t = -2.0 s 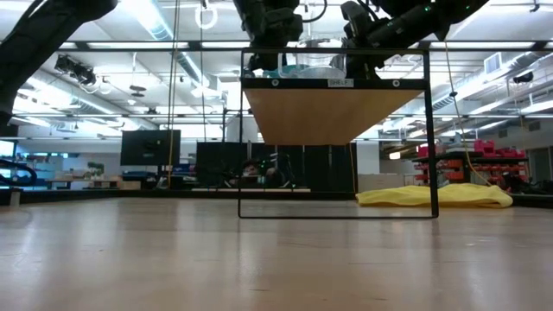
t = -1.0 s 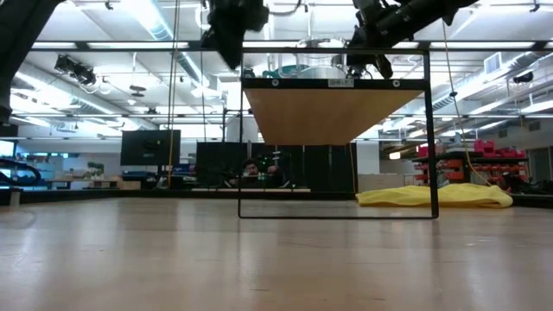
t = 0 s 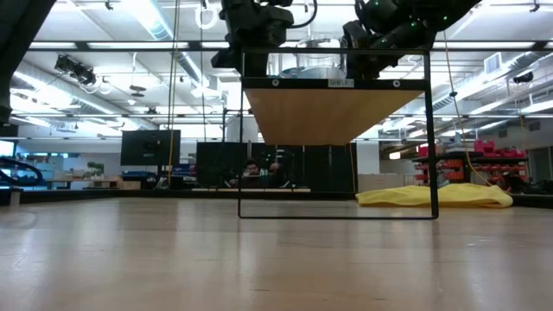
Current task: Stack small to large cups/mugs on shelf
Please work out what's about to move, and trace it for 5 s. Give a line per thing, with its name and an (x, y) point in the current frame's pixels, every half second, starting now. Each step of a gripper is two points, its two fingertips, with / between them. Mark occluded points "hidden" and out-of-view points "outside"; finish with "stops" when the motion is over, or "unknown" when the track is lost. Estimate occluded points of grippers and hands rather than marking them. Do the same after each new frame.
robot's left gripper: (258, 92)/(262, 89) (257, 95)/(261, 93) (251, 97)/(254, 96) (263, 96)/(266, 94) (259, 97)/(262, 95) (258, 94)/(261, 92) (267, 91)/(270, 90) (269, 91)/(271, 89) (254, 93)/(257, 91) (222, 70)/(225, 68) (221, 57)/(223, 56)
robot's right gripper: (325, 88)/(325, 88) (328, 87)/(328, 87) (334, 86)/(334, 86) (331, 85)/(331, 85) (334, 88)/(334, 88) (336, 89)/(336, 89) (338, 90)/(338, 90) (339, 91)/(339, 91) (356, 69)/(356, 69) outside (485, 11)/(485, 11)

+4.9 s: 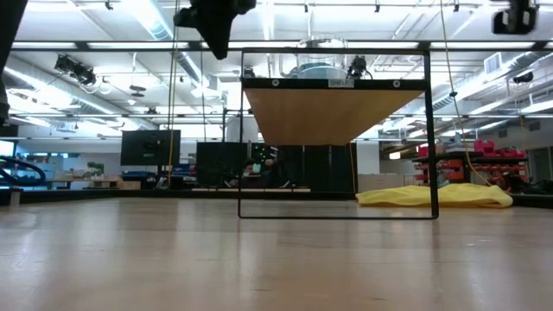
robot's left gripper: (221, 61)/(223, 59) (213, 56)/(214, 56) (171, 87)/(174, 85) (164, 103)/(167, 101) (171, 98)/(174, 94) (160, 92)/(164, 88) (155, 89)/(160, 84) (156, 90)/(160, 85) (157, 90)/(162, 85) (162, 90)/(165, 87) (165, 90)/(167, 88)
robot's right gripper: outside (521, 30)/(521, 31) (534, 2)/(534, 2) outside outside outside outside outside outside outside (543, 42)/(544, 42)

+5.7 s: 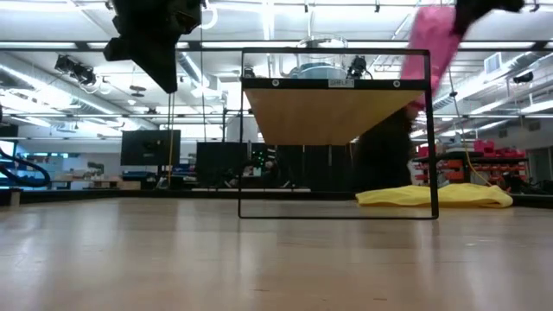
pink cup: (429, 57) (371, 54) (330, 62) (320, 77) (319, 81) (317, 82) (316, 82) stops
robot's left gripper: (173, 92)/(175, 91) (180, 99)/(181, 98) (182, 100)/(182, 100) (189, 105)/(190, 104) (202, 105)/(204, 104) stops
robot's right gripper: (453, 40)/(454, 40) (392, 32)/(392, 32) (341, 61)/(341, 61) (333, 69)/(333, 69) (335, 73)/(335, 73) (329, 72)/(329, 72) (330, 75)/(331, 75) (327, 75)/(328, 76) (327, 75)/(328, 76) (324, 79)/(325, 80) (324, 78)/(327, 80)

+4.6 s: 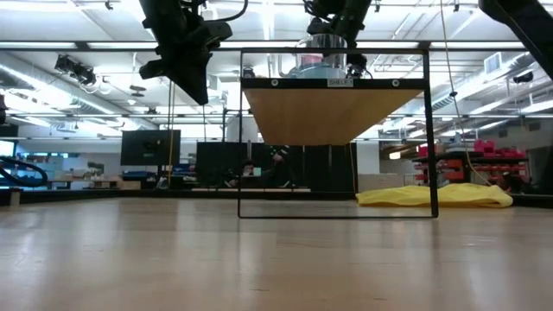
robot's left gripper: (204, 105)/(206, 104) (204, 105)/(207, 104) (204, 105)/(207, 104) (209, 106)/(211, 105) (246, 79)/(247, 78) (265, 88)/(266, 87) (274, 95)/(275, 94) (293, 85)/(294, 85) (288, 95)/(289, 94) (285, 99)/(286, 98) (264, 95)/(265, 94)
robot's right gripper: (324, 79)/(326, 80) (324, 78)/(327, 80) (322, 64)/(326, 66) (332, 40)/(335, 43) (336, 43)/(337, 44) (337, 81)/(337, 81) (327, 102)/(327, 102) (325, 98)/(325, 98) (326, 99)/(326, 99) (332, 99)/(332, 99) (366, 59)/(366, 59)

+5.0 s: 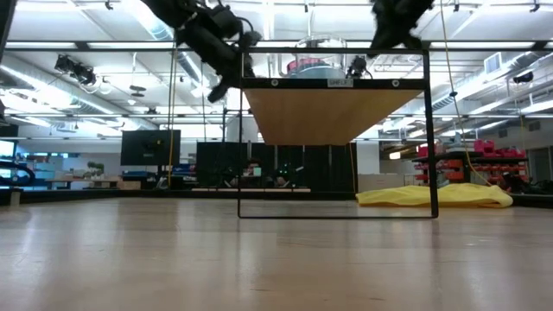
robot's left gripper: (264, 95)/(265, 94) (242, 66)/(243, 64) (236, 46)/(237, 44) outside outside outside outside outside outside outside outside
robot's right gripper: (366, 59)/(366, 59) outside outside outside outside outside outside outside outside outside outside

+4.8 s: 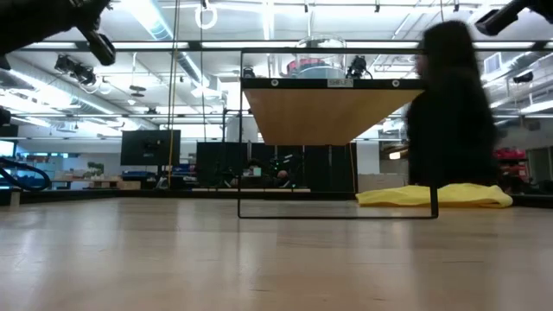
robot's left gripper: outside (135, 6)/(133, 3) (141, 42)/(139, 40) (141, 61)/(139, 59) (148, 83)/(148, 82) (146, 93)/(146, 92) stops
robot's right gripper: outside outside (461, 41)/(459, 43) (457, 54)/(455, 55) stops

